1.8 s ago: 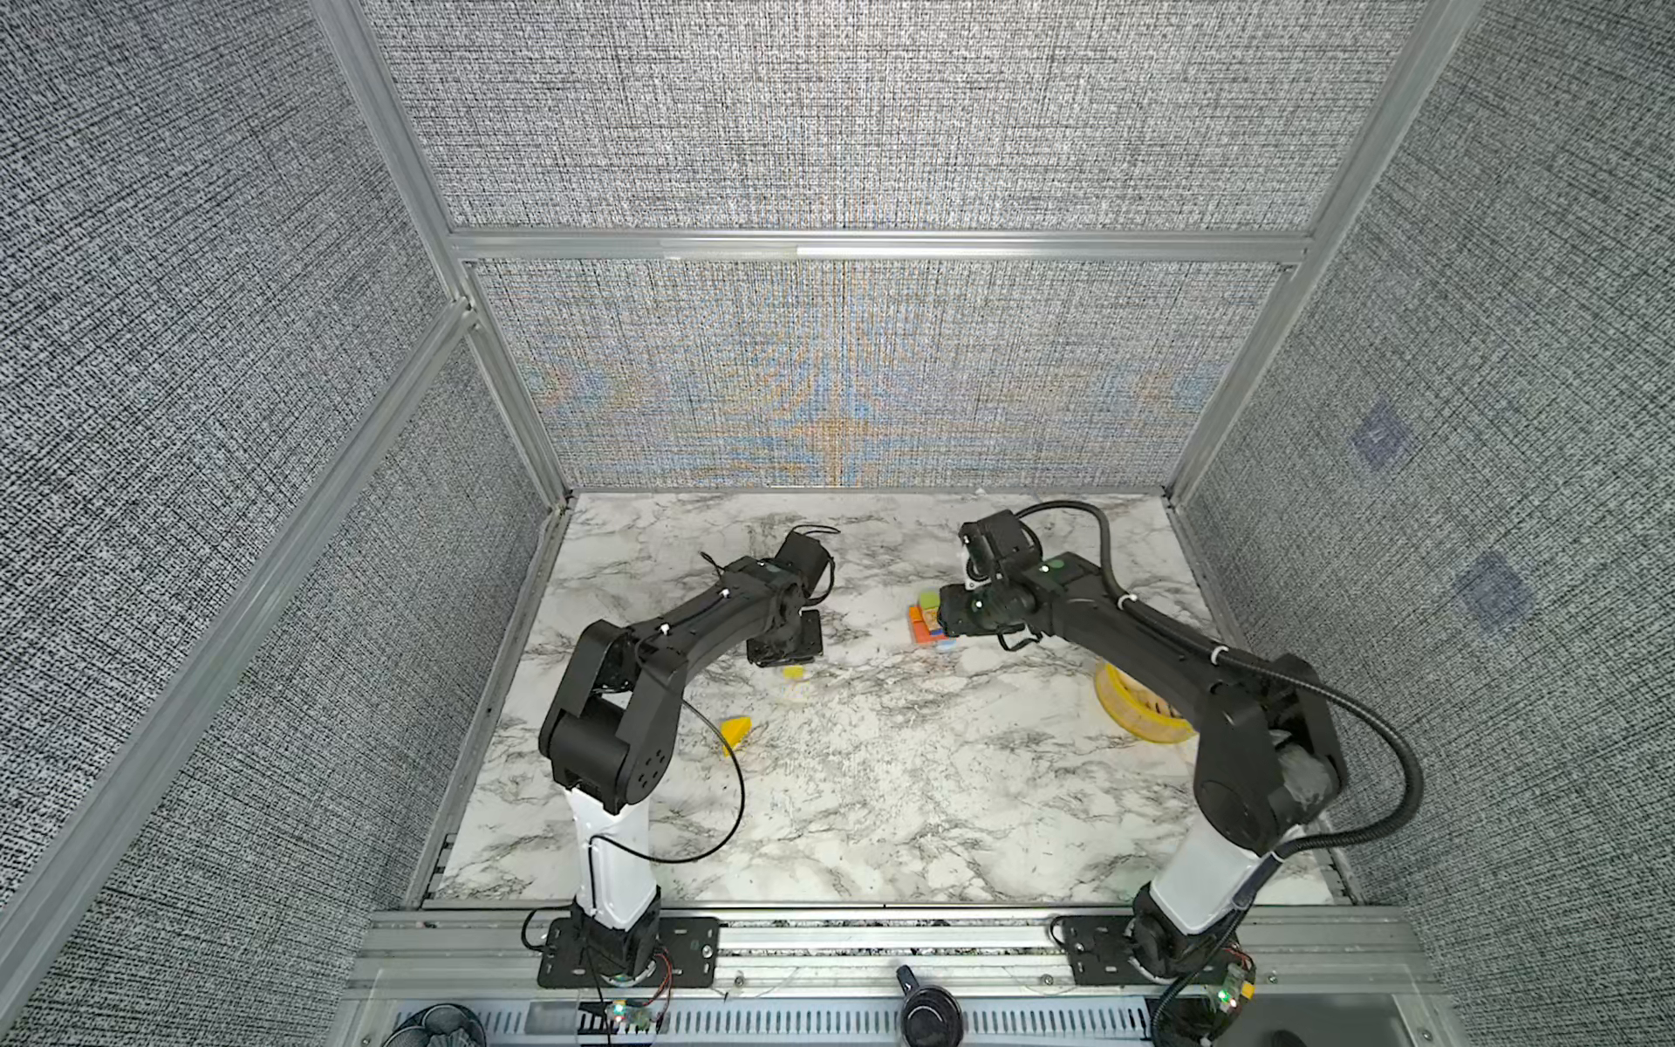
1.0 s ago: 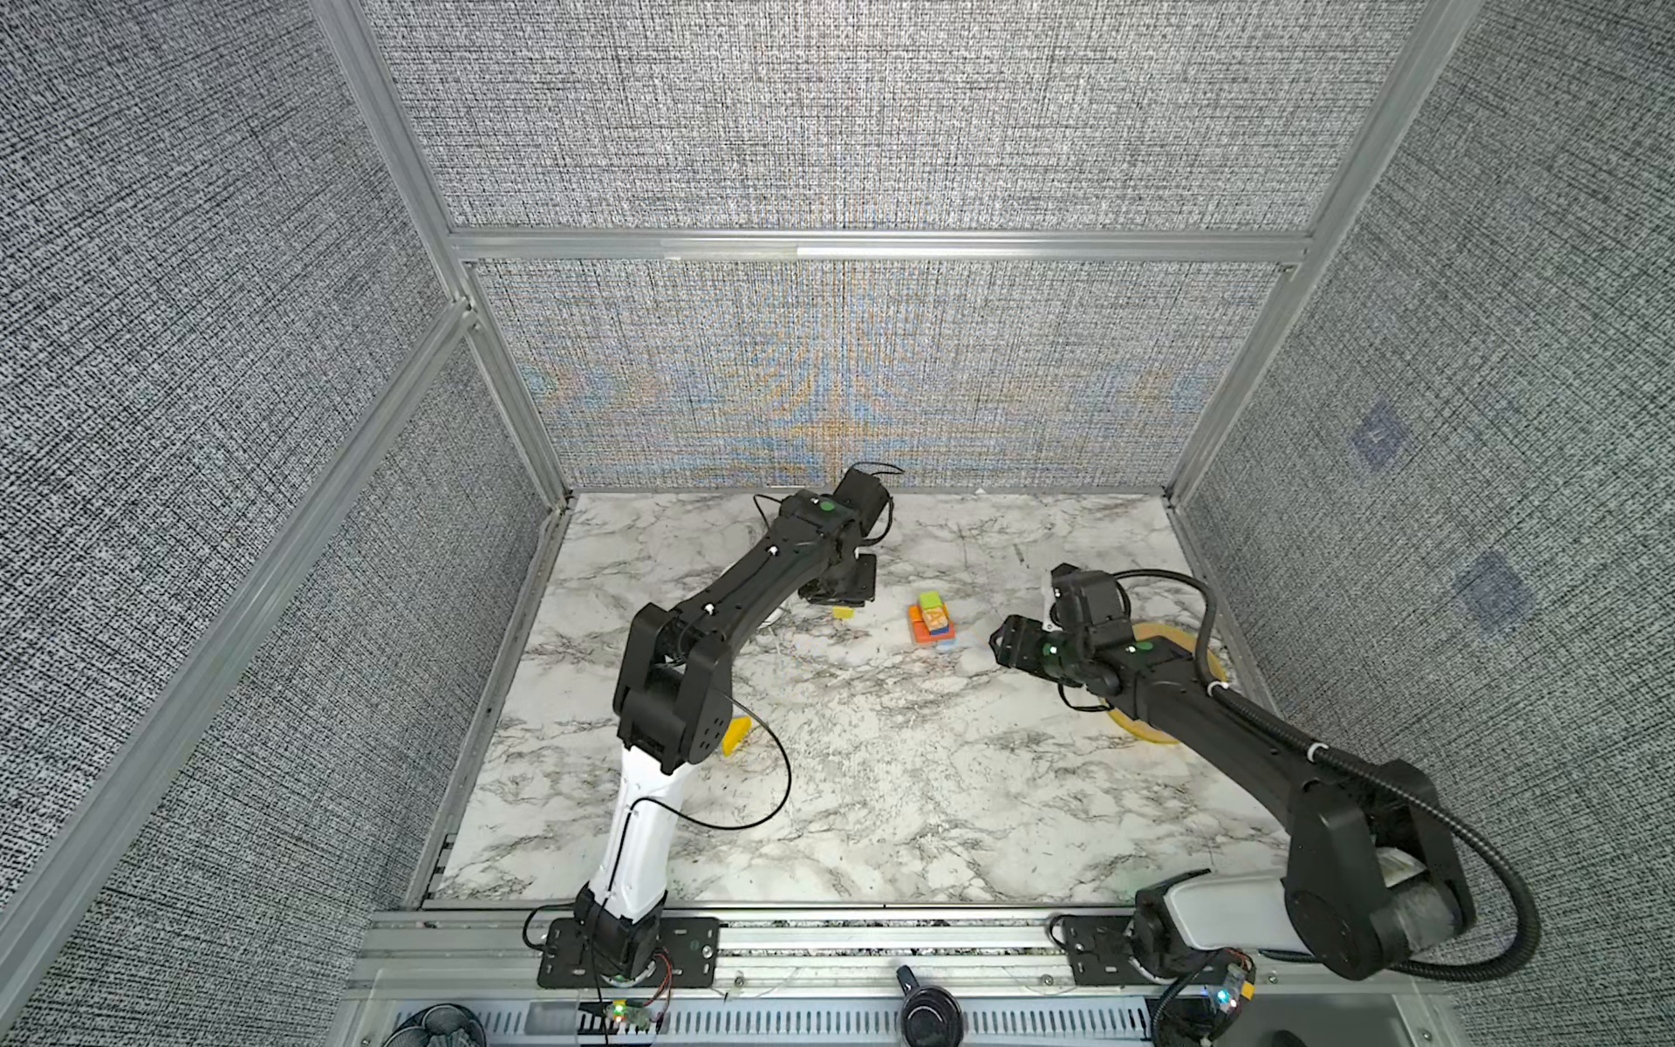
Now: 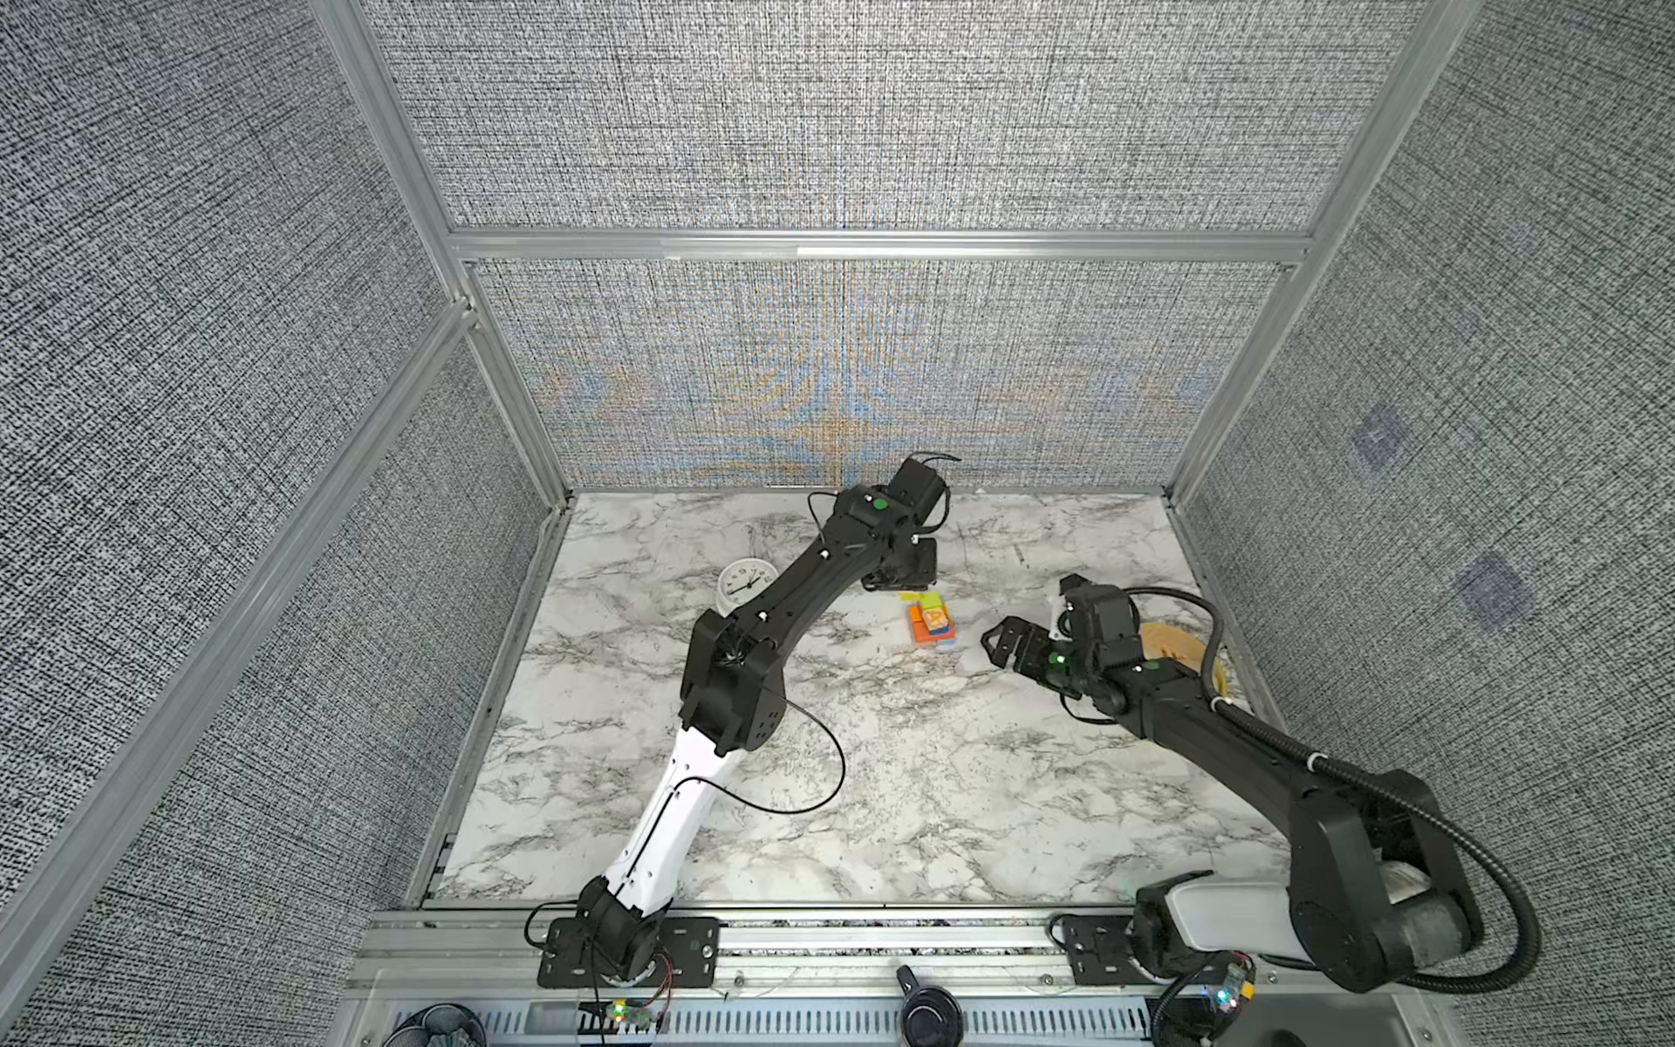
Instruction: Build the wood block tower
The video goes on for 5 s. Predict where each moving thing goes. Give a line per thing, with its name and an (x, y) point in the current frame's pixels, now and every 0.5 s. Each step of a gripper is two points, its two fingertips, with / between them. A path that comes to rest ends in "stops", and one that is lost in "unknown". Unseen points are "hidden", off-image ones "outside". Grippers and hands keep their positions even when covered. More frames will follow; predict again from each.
robot's left gripper: (904, 582)/(922, 581) (926, 591)/(944, 590) (925, 592)/(942, 591) (923, 594)/(943, 592) (919, 594)/(951, 591) (905, 588)/(957, 583) (840, 576)/(902, 572) (741, 661)/(793, 655) (713, 724)/(761, 714) (731, 726)/(760, 719) (749, 707)/(774, 701)
robot's right gripper: (983, 639)/(1033, 662) (986, 637)/(1036, 660) (986, 637)/(1036, 661) (985, 637)/(1035, 661) (985, 637)/(1035, 661) (985, 637)/(1035, 659) (962, 628)/(1012, 639) (916, 629)/(964, 633) (898, 630)/(946, 632) stops

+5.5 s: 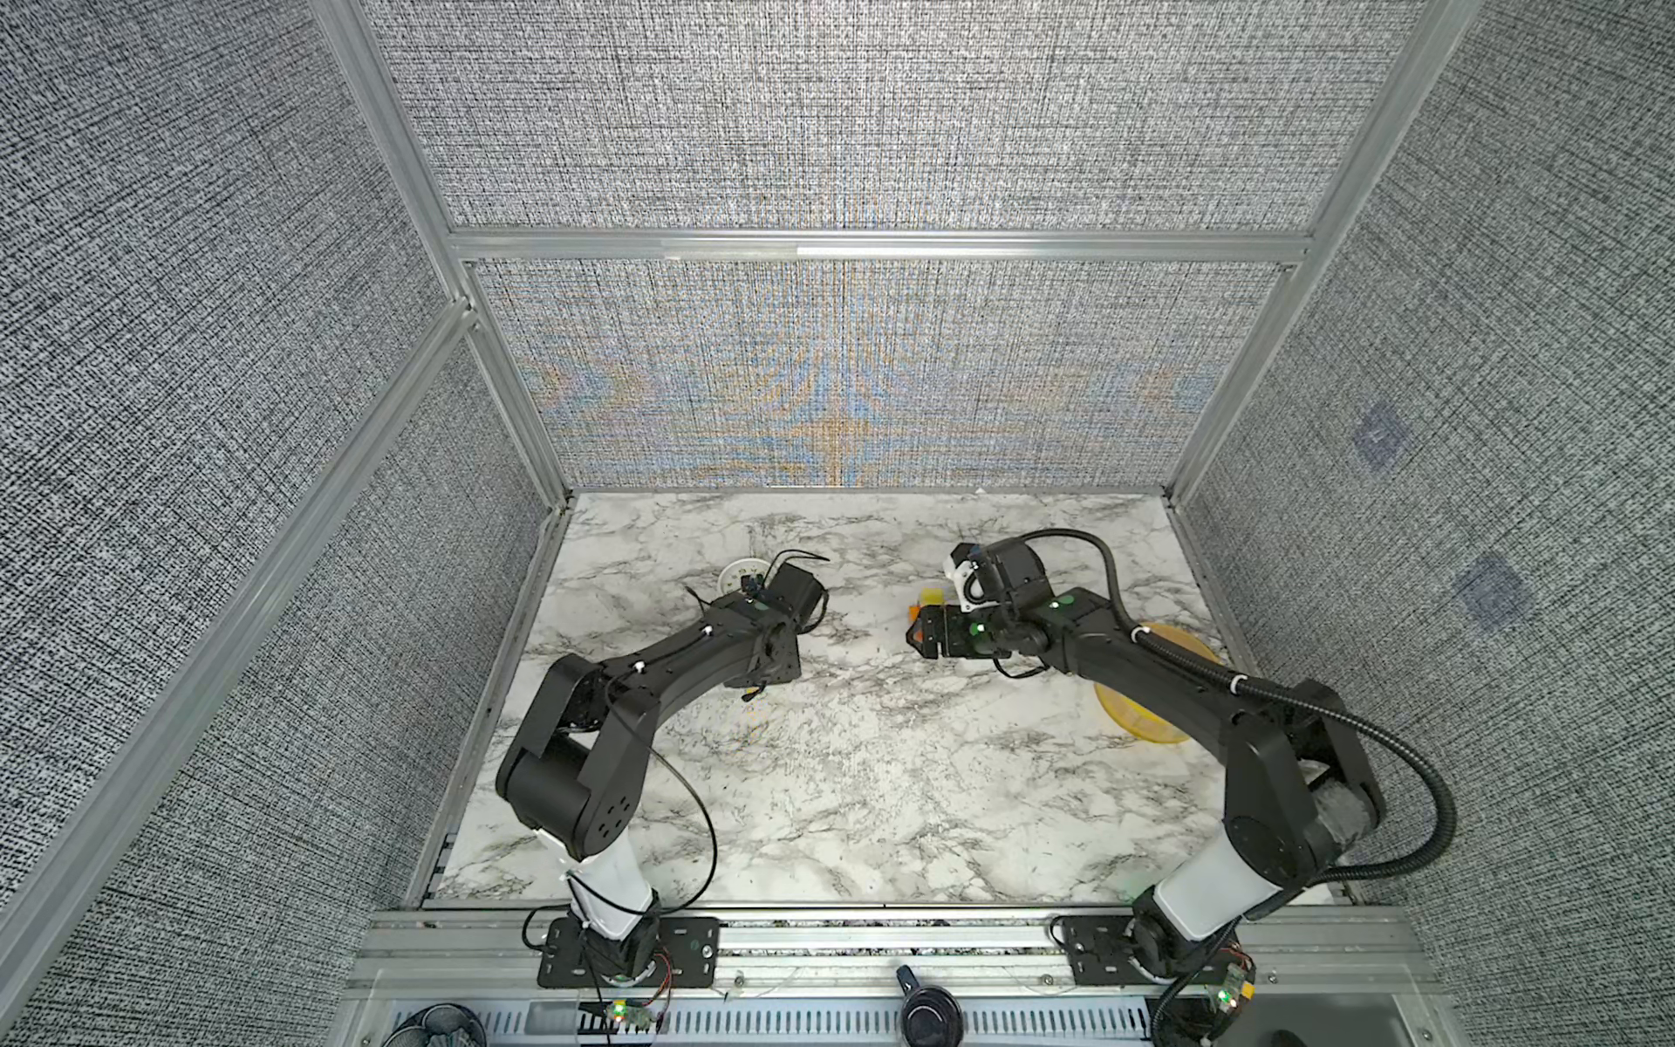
yellow triangular block: hidden (764, 673) hidden (822, 688) stops
robot's left gripper: (745, 670)/(770, 667) (756, 656)/(780, 656) (790, 657)/(815, 656) (819, 675)/(843, 674) (793, 659)/(834, 650) (814, 663)/(846, 651) (767, 660)/(805, 655) (710, 686)/(766, 669) (696, 715)/(750, 693) stops
robot's right gripper: (907, 638)/(956, 639) (914, 644)/(963, 645) (918, 639)/(967, 642) (921, 637)/(970, 640) (924, 634)/(973, 637) (926, 634)/(976, 636) (920, 629)/(970, 631) (869, 632)/(919, 637) (818, 649)/(871, 659) (814, 670)/(865, 686) (801, 650)/(849, 668)

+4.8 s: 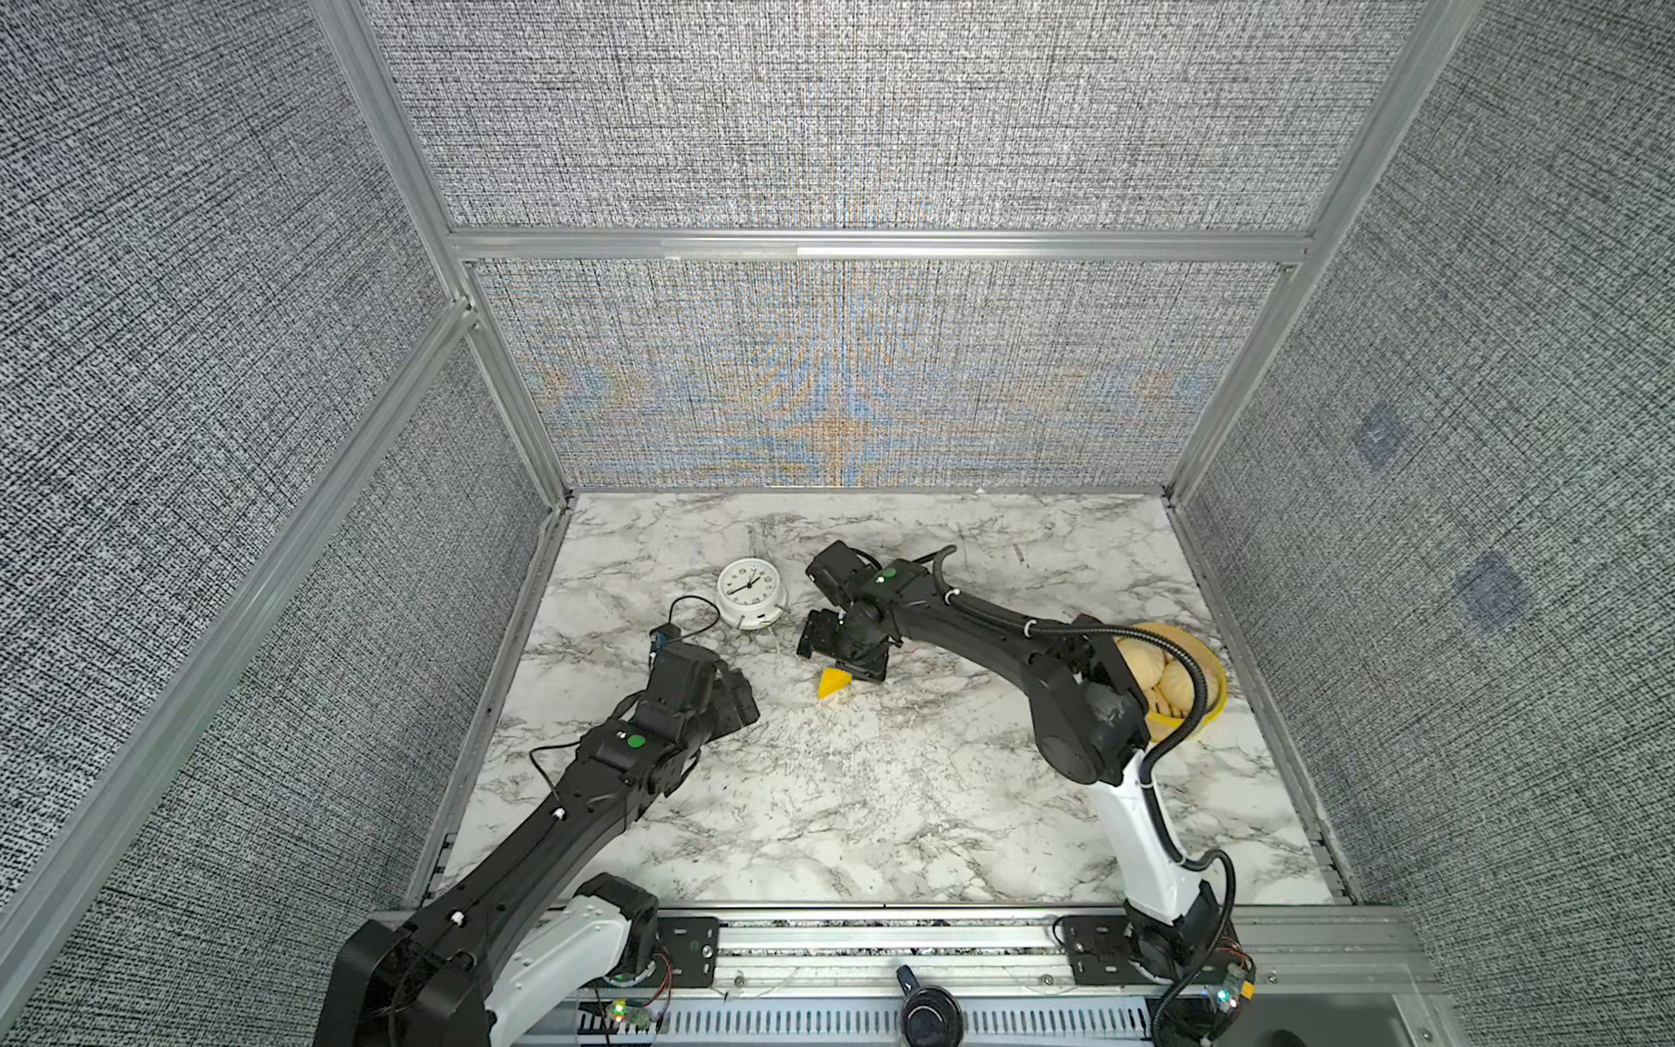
robot's right gripper: (804, 657)/(853, 675) (797, 636)/(845, 652) (821, 651)/(872, 661) (795, 654)/(844, 664) (791, 650)/(835, 656) (808, 678)/(852, 673) (807, 677)/(845, 673) (806, 675)/(839, 672) (809, 676)/(837, 674) (818, 679)/(833, 678) (784, 688)/(799, 687)

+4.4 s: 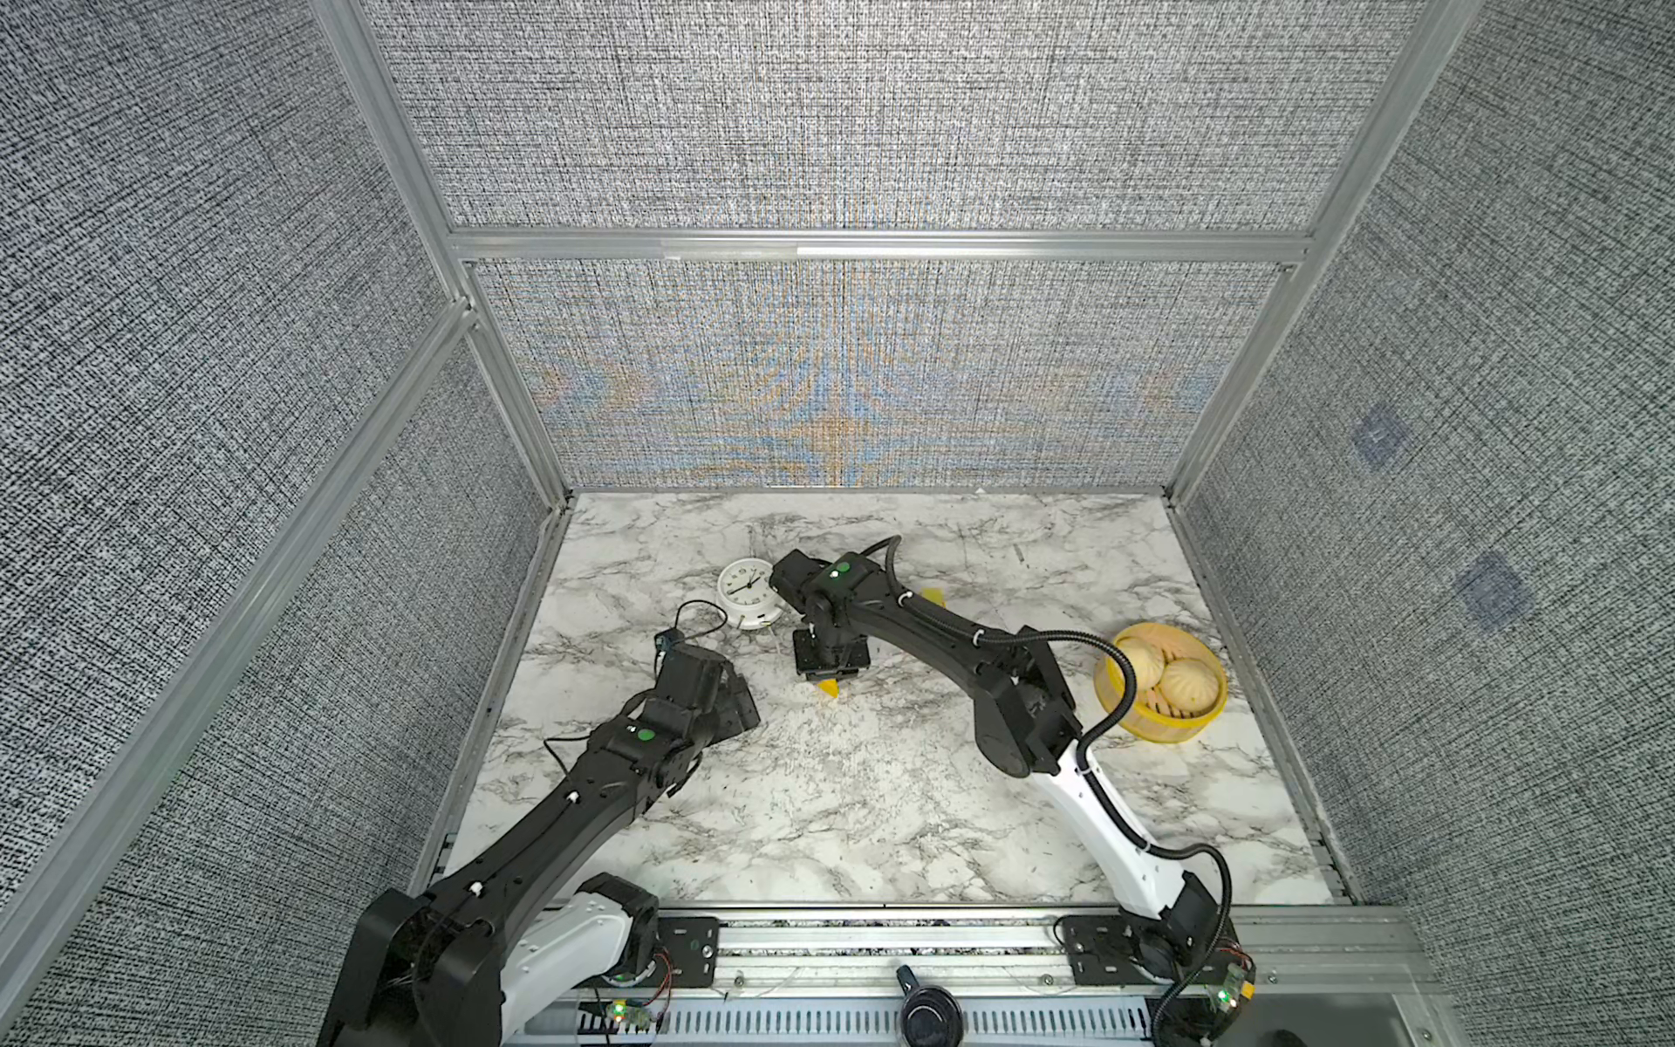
yellow triangular block: (827, 681) (805, 686) (782, 692) (791, 690) (809, 686) (809, 686) (809, 686) (811, 684) (815, 676) (851, 641) (896, 611)
robot's left gripper: (689, 717)/(747, 695) (689, 718)/(746, 696) (682, 726)/(739, 703) (684, 728)/(740, 702) (681, 722)/(736, 696) (670, 715)/(728, 689) (666, 721)/(725, 696) (665, 723)/(724, 698) (668, 716)/(727, 691) (685, 698)/(742, 675) (715, 665)/(771, 643)
robot's right gripper: (817, 679)/(834, 677) (793, 685)/(809, 685) (765, 688)/(778, 690) (771, 685)/(791, 685) (792, 675)/(821, 670) (805, 672)/(839, 660) (798, 684)/(827, 672) (802, 686)/(821, 678) (808, 674)/(823, 667) (841, 636)/(856, 630) (891, 603)/(907, 599)

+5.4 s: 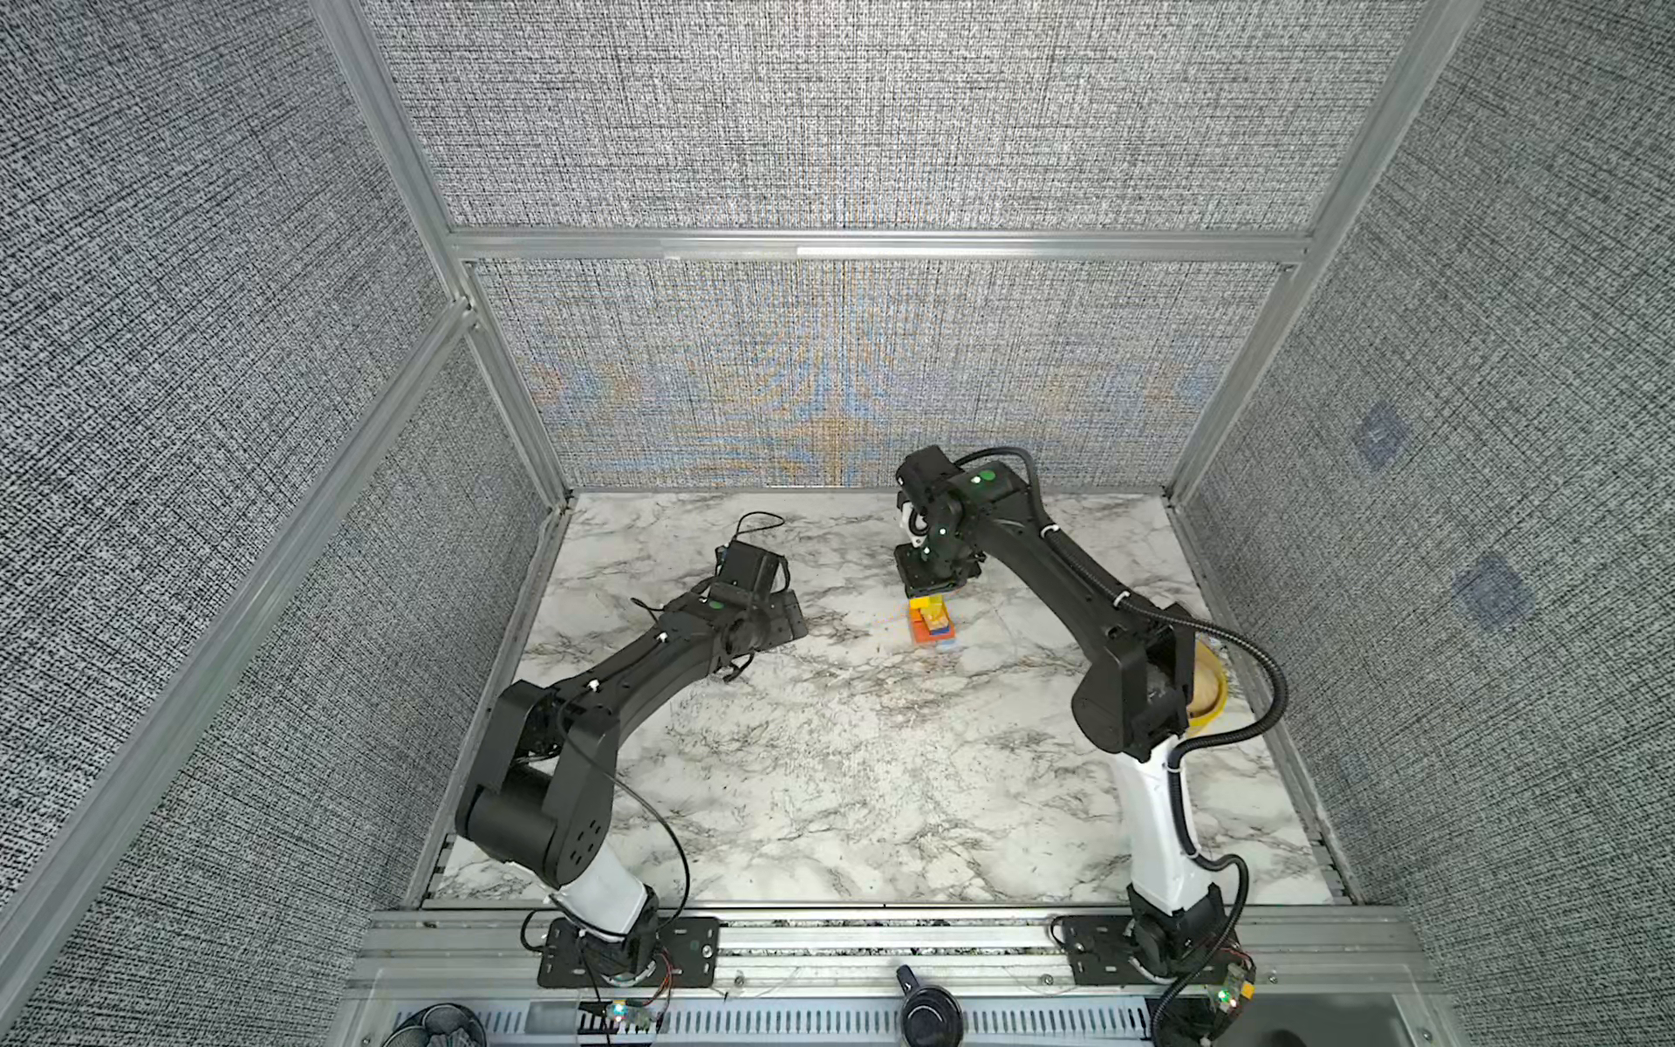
robot's left gripper: (739, 636)/(794, 618) (752, 631)/(805, 613) (755, 629)/(808, 611) (755, 631)/(808, 613) (755, 631)/(808, 613) (755, 633)/(807, 615) (750, 617)/(804, 598) (690, 595)/(757, 575) (604, 614)/(683, 590) (613, 642)/(691, 633) (622, 610)/(694, 607)
robot's right gripper: (911, 593)/(927, 590) (929, 593)/(945, 591) (930, 592)/(946, 589) (930, 594)/(946, 591) (928, 595)/(948, 592) (922, 597)/(954, 592) (928, 583)/(965, 577) (974, 592)/(1038, 582) (1022, 654)/(1093, 644) (1024, 650)/(1094, 639) (1042, 643)/(1113, 635)

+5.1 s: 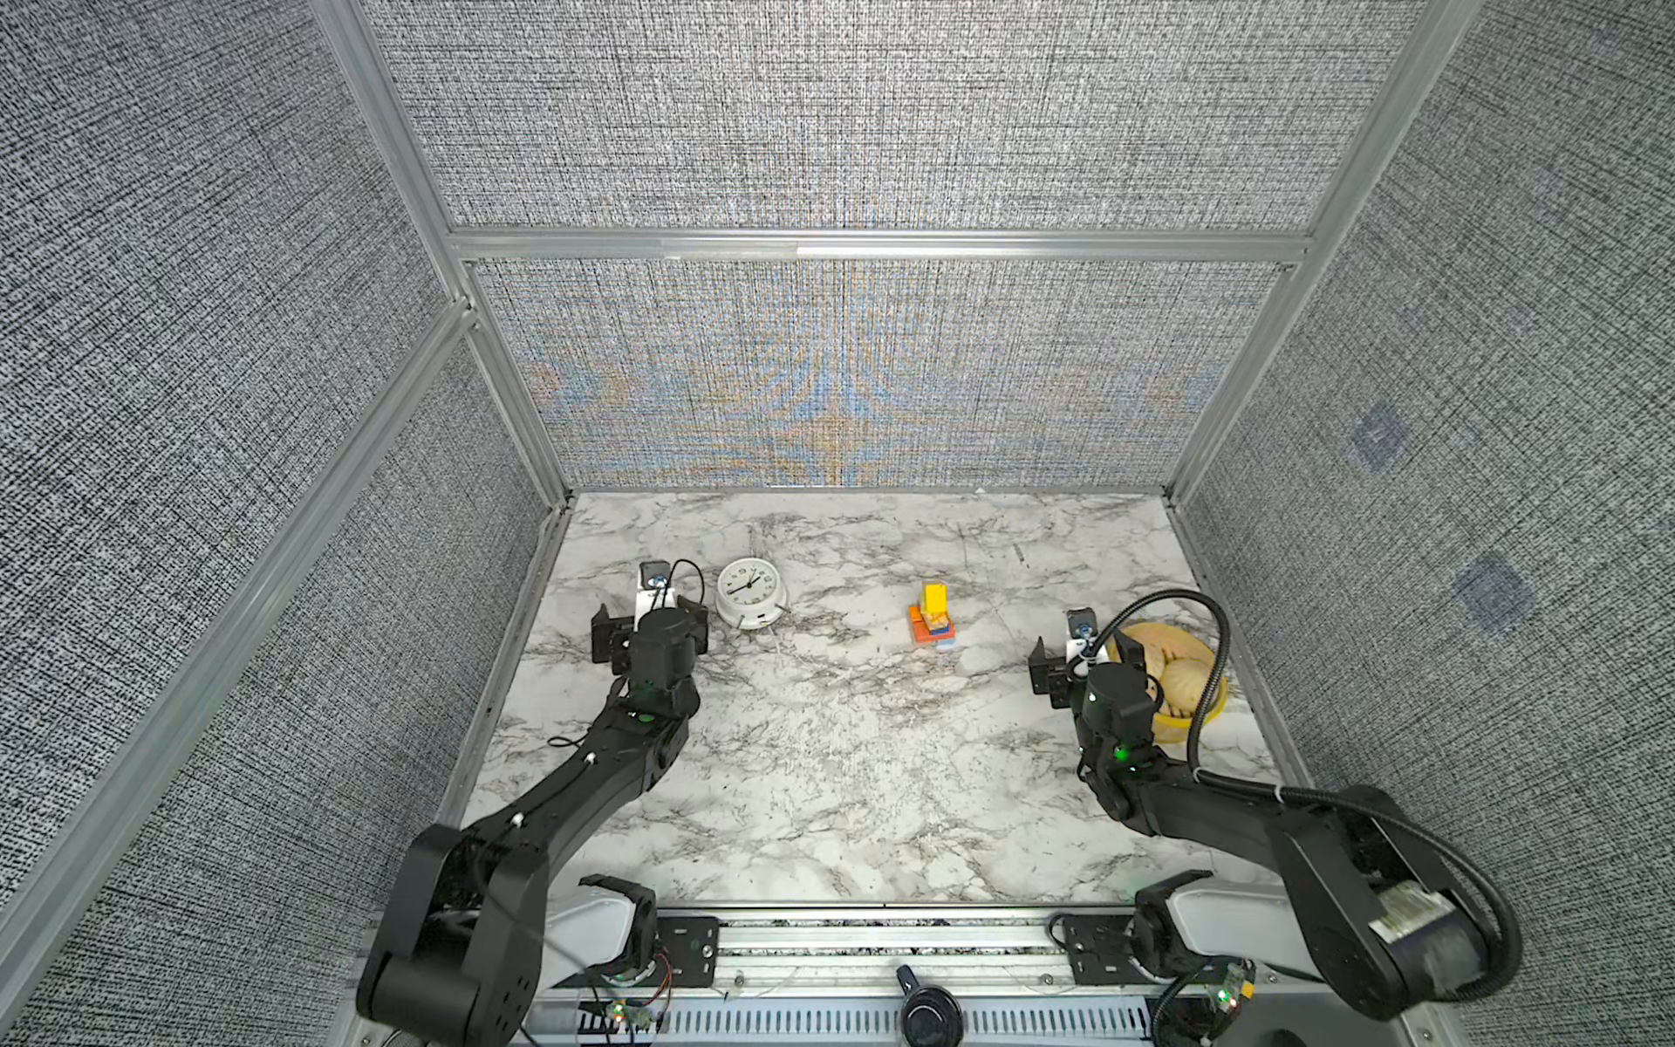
robot's left gripper: (605, 609)/(675, 601) (586, 626)/(652, 613) (591, 648)/(658, 633) (607, 656)/(675, 647) (592, 617)/(659, 605) (598, 626)/(664, 615) stops

